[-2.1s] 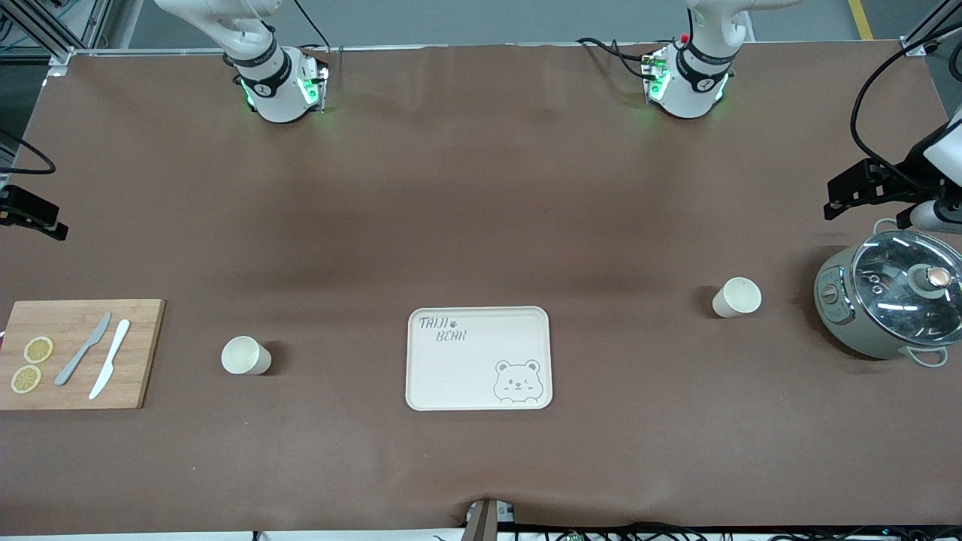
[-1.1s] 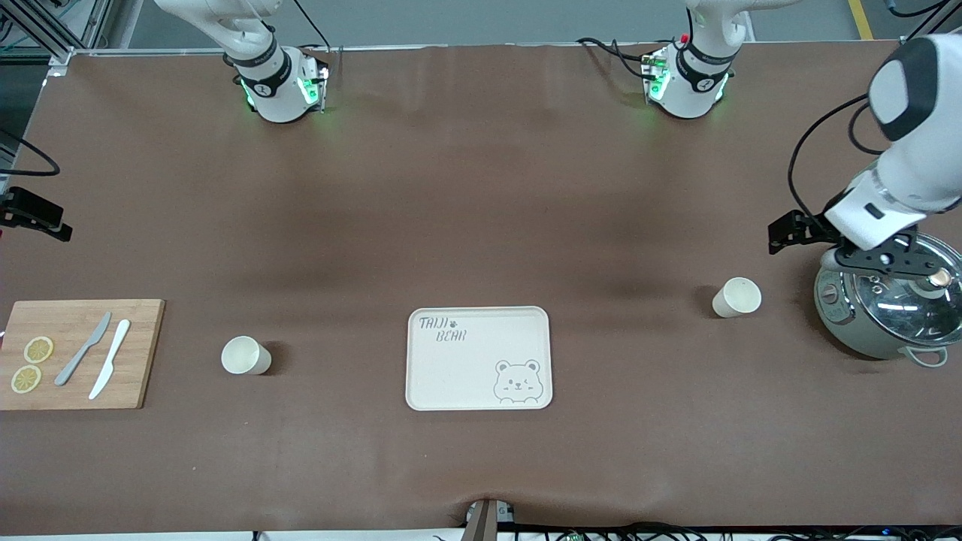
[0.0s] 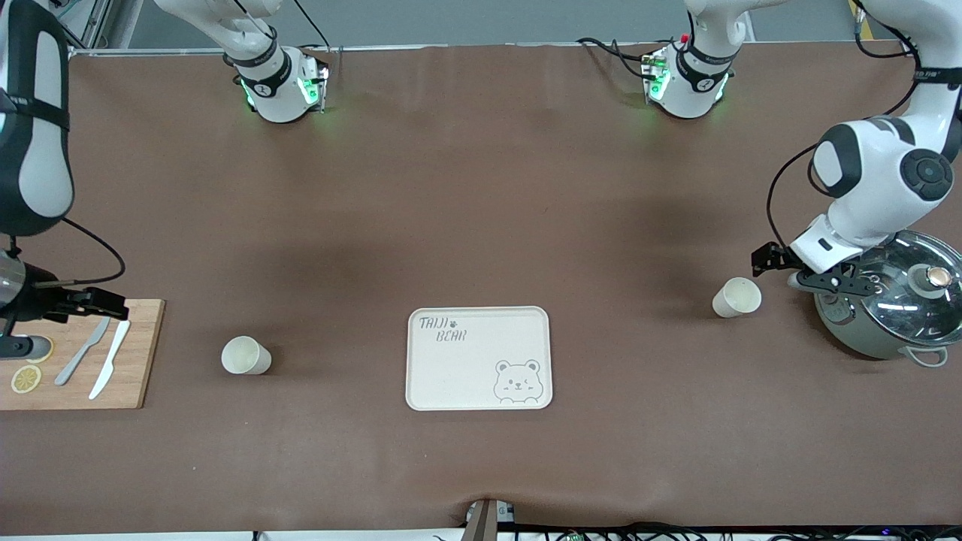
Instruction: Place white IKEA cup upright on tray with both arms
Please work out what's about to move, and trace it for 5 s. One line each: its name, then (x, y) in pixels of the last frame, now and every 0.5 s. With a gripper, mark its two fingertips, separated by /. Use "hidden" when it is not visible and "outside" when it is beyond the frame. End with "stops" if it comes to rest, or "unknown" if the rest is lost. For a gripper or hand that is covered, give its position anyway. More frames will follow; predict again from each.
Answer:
white cup: (737, 298) (737, 298) (737, 298) (730, 304) (713, 319) (697, 333) (647, 347) (584, 346) (534, 346) (520, 345) (516, 344)
robot's left gripper: (756, 274)/(800, 281) (744, 288)/(786, 295) (736, 297)/(776, 304) (731, 304)/(767, 310) (740, 310)/(748, 311) (724, 337)/(725, 337) (641, 358)/(643, 357) (583, 355)/(585, 355) (542, 346)/(543, 345) (528, 344)/(529, 343) (525, 344)/(528, 343)
robot's right gripper: (70, 318)/(125, 316) (117, 345)/(165, 343) (152, 356)/(197, 353) (170, 359)/(213, 355) (185, 357)/(228, 353) (191, 355)/(232, 350) (198, 354)/(239, 349) (202, 356)/(242, 351) (207, 358)/(247, 353) (212, 358)/(245, 354) (231, 356)/(234, 356)

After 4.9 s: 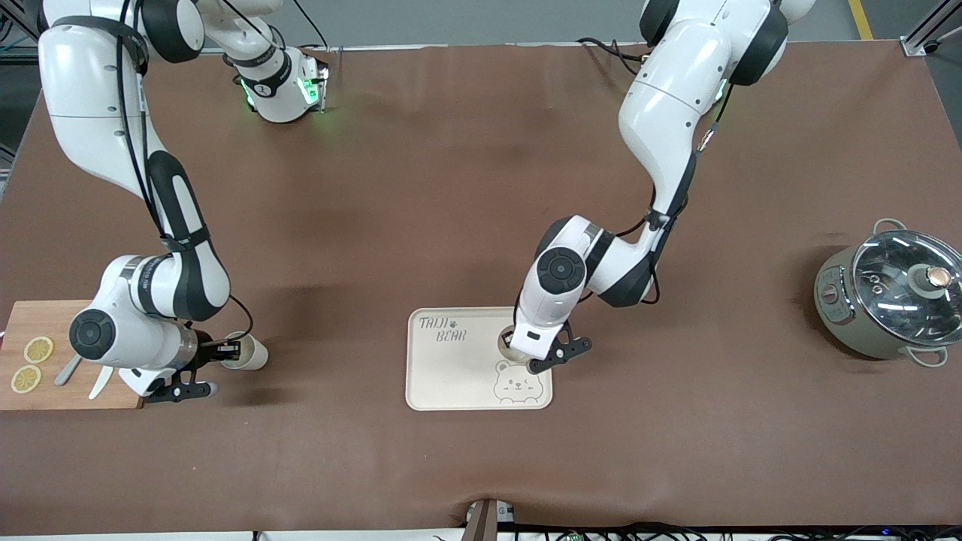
white cup: (243, 352) (244, 352) (248, 351) (270, 344) (317, 340) (370, 333) (401, 336) (427, 343) (434, 345) (441, 348) (443, 354)
robot's left gripper: (525, 343)/(527, 342) (511, 347)/(532, 337) (533, 350)/(571, 329) (643, 374)/(689, 361) (753, 372)/(805, 368) (830, 288)/(890, 290) (778, 225)/(840, 234) (776, 211)/(838, 217) (793, 219)/(854, 224) (809, 211)/(872, 217) (819, 210)/(884, 217)
robot's right gripper: (226, 357)/(237, 356) (234, 356)/(236, 356) (237, 354)/(238, 354) (253, 349)/(255, 349) (307, 341)/(308, 341) (363, 332)/(365, 332) (396, 339)/(398, 340) (418, 347)/(419, 347) (430, 351)/(432, 351) (433, 351)/(435, 351) (420, 351)/(444, 354)

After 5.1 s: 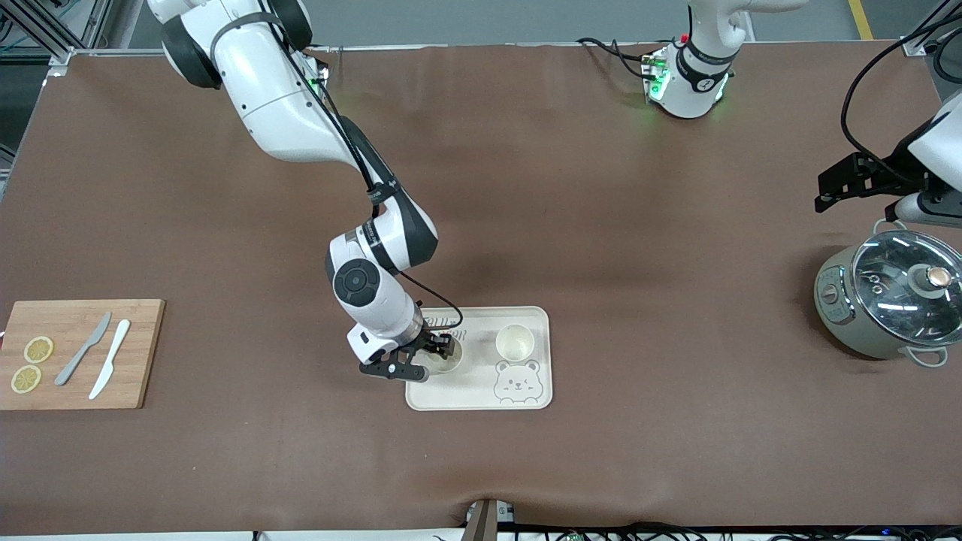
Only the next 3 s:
robot's right gripper: (417, 352)/(445, 355) (398, 345)/(439, 348) (336, 289)/(385, 295) (166, 213)/(227, 214) (31, 238)/(93, 236) (48, 247)/(107, 243) (49, 247)/(108, 243)

